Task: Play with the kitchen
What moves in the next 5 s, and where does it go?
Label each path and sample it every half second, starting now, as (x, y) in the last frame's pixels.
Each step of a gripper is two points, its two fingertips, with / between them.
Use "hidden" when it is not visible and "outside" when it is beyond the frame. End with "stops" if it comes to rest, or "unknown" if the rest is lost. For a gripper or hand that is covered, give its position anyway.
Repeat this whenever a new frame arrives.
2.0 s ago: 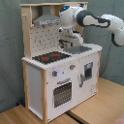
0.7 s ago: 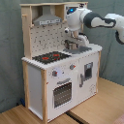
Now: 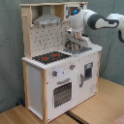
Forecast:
small metal pot: (76, 47) (77, 47) (79, 47) (81, 48) (82, 45) (83, 42) (83, 41) (81, 41) (78, 42) (76, 44) (76, 46)
gripper: (80, 48)/(80, 48) (82, 49)/(82, 49) (84, 50)/(84, 50) (85, 50)/(85, 50) (86, 48)/(86, 48) (87, 45)/(87, 45) (89, 44)/(89, 44) (86, 44)/(86, 44) (83, 45)/(83, 45) (79, 47)/(79, 47) (80, 49)/(80, 49)

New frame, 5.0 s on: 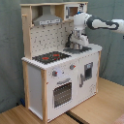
small metal pot: (76, 46) (79, 46) (78, 47) (77, 49) (77, 49) stops
gripper: (80, 49)/(80, 49) (84, 48)/(84, 48) (83, 49)/(83, 49) (81, 50)/(81, 50) (78, 49)/(84, 51) (77, 44)/(84, 46) (78, 39)/(86, 42) (79, 33)/(86, 38) (76, 31)/(83, 37) (76, 33)/(85, 40) (77, 38)/(87, 45)

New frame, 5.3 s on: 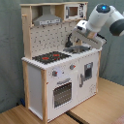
gripper: (78, 42)/(88, 49) (79, 49)/(91, 56) (82, 57)/(94, 62) (85, 65)/(97, 69) (88, 74)/(100, 77) (91, 83)/(104, 84) (94, 90)/(106, 90) (96, 95)/(108, 94) (98, 100)/(109, 97) (99, 103)/(109, 99) (99, 104)/(110, 100)

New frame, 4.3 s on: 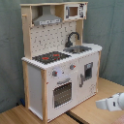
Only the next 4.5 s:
gripper: (98, 102)/(109, 99) (99, 104)/(110, 100) (99, 105)/(109, 101) (99, 105)/(109, 100) (98, 104)/(108, 99) (98, 102)/(107, 97) (97, 99)/(106, 94) (96, 95)/(105, 91) (96, 91)/(104, 87) (97, 88)/(104, 84)

